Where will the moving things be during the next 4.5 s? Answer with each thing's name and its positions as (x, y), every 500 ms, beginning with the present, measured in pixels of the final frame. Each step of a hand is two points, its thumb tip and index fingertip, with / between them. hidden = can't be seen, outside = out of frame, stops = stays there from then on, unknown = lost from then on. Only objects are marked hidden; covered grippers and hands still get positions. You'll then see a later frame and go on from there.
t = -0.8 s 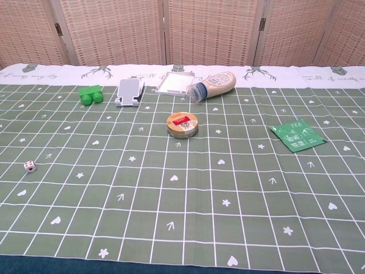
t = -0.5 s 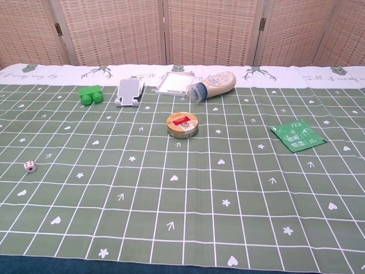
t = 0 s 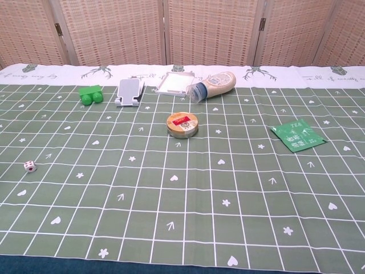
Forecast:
small white die: (30, 167) (30, 167) (30, 167) (30, 167) (31, 166) (31, 166) (32, 166) (32, 158) (55, 151) (74, 146)
left robot hand: outside (14, 157)/(43, 124) (26, 166)/(43, 146) (24, 172)/(35, 155) (26, 170)/(34, 158) (28, 170)/(35, 159) (31, 170)/(34, 160) (31, 162)/(33, 152) (17, 109)/(20, 99) (7, 66)/(9, 57)

